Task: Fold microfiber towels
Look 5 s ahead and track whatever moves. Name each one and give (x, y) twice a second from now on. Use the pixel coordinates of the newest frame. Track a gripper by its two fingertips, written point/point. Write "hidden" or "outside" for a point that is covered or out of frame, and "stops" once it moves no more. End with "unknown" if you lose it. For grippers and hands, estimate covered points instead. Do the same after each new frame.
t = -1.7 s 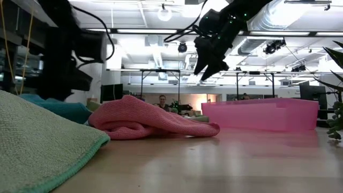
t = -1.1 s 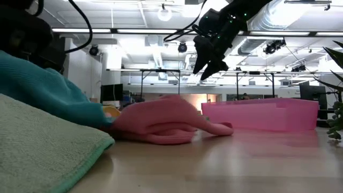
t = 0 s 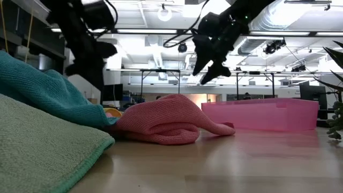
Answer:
pink plastic bin: (260, 115) (263, 115) (266, 115) (280, 115) (291, 116) stops
robot's left gripper: (105, 91)/(105, 91) (109, 103)/(109, 103) (111, 102)/(111, 102) (111, 102)/(111, 102) (110, 99)/(110, 99) (104, 110)/(104, 110) (105, 116)/(105, 116) (105, 122)/(105, 122) (107, 97)/(107, 97) (107, 88)/(107, 88) (90, 100)/(86, 102)
robot's right gripper: (194, 77)/(201, 85) (196, 94)/(197, 94) (205, 103)/(205, 103) (224, 106)/(224, 106) (202, 100)/(202, 100) (196, 119)/(196, 119) (197, 121)/(197, 121) (205, 128)/(205, 128) (201, 120)/(201, 120) (208, 99)/(208, 99) (204, 92)/(204, 93)

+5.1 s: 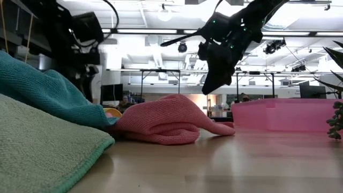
olive green towel: hidden hidden hidden hidden hidden (152, 119) (151, 112) stops
robot's left gripper: (91, 104)/(86, 107) (90, 118)/(84, 123) (82, 122)/(82, 122) (82, 122)/(82, 122) (81, 123)/(81, 123) (85, 109)/(85, 109) (92, 94)/(92, 94) (93, 99)/(93, 99) (97, 109)/(97, 109) (101, 106)/(101, 106) (100, 97)/(100, 97)
robot's right gripper: (204, 92)/(205, 94) (205, 94)/(207, 97) (210, 116)/(208, 116) (213, 127)/(209, 124) (212, 129)/(211, 129) (215, 111)/(215, 111) (212, 102)/(212, 102) (205, 98)/(205, 98) (203, 102)/(203, 102) (201, 108)/(201, 108) (206, 96)/(206, 96)

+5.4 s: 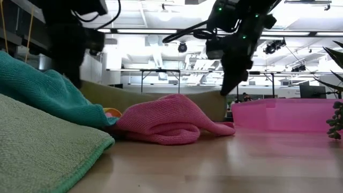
olive green towel: (151, 110) (151, 112) (151, 114) (151, 116) (152, 121) stops
robot's left gripper: (76, 89)/(76, 89) (76, 90)/(76, 90) (83, 100)/(83, 100) (85, 109)/(86, 110) (86, 104)/(88, 106) (99, 80)/(104, 78) (101, 86)/(106, 82) (104, 85)/(109, 81) (84, 97)/(90, 95) (73, 114)/(85, 113) (81, 115)/(99, 109)
robot's right gripper: (225, 96)/(225, 96) (220, 97)/(220, 97) (213, 103)/(213, 103) (210, 106)/(210, 106) (205, 104)/(212, 105) (196, 90)/(203, 97) (205, 102)/(209, 106) (207, 113)/(207, 113) (206, 125)/(206, 125) stops

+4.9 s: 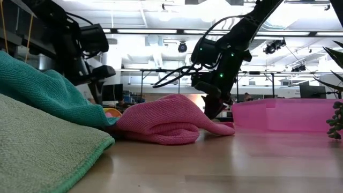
olive green towel: (152, 123) hidden hidden hidden (138, 115) (129, 108) (135, 107) (144, 109) (153, 112) (162, 116) (168, 118)
robot's left gripper: (82, 114)/(100, 108) (78, 127)/(96, 121) (85, 125)/(90, 123) (86, 111)/(86, 110) (80, 96)/(80, 96) (91, 78)/(91, 78) (118, 81)/(118, 81) (143, 90)/(143, 90) (161, 92)/(161, 92) (171, 102)/(171, 101) (174, 109)/(174, 109)
robot's right gripper: (205, 125)/(205, 125) (205, 125)/(205, 125) (202, 124)/(202, 124) (197, 124)/(197, 124) (171, 120)/(171, 120) (186, 108)/(186, 108) (196, 108)/(196, 108) (202, 93)/(202, 93) (203, 89)/(203, 89) (211, 101)/(211, 101) (202, 121)/(202, 121)

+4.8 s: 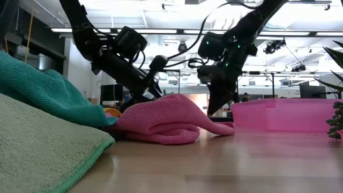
robot's left gripper: (170, 107)/(170, 107) (181, 104)/(182, 104) (184, 101)/(188, 93) (184, 85)/(189, 69) (173, 67)/(176, 54) (157, 92)/(158, 91) (146, 127)/(146, 127) (154, 81)/(154, 81) (154, 120)/(154, 120) (144, 111)/(144, 111) (143, 52)/(143, 52)
robot's right gripper: (209, 115)/(209, 115) (197, 122)/(197, 122) (196, 121)/(196, 121) (202, 118)/(202, 118) (206, 101)/(206, 101) (189, 97)/(189, 97) (195, 107)/(195, 107) (201, 111)/(201, 111) (201, 111)/(201, 111) (201, 103)/(201, 103) (182, 81)/(183, 83)

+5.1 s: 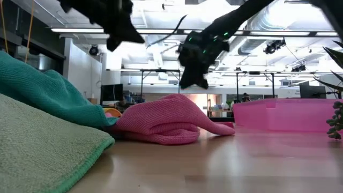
robot's left gripper: (144, 40)/(144, 40) (141, 23)/(141, 23) (141, 25)/(141, 25) (139, 26)/(139, 26) (134, 45)/(134, 45) (137, 52)/(137, 52) (135, 52)/(135, 52) (122, 51)/(122, 51) (120, 42)/(120, 42) stops
robot's right gripper: (180, 87)/(182, 90) (174, 111)/(177, 117) (174, 117)/(177, 119) (177, 96)/(179, 98) (192, 104)/(192, 104) (188, 122)/(188, 122) (188, 122)/(188, 122) (175, 115)/(175, 115) (187, 100)/(191, 103) (180, 116)/(192, 124) (170, 121)/(183, 129)

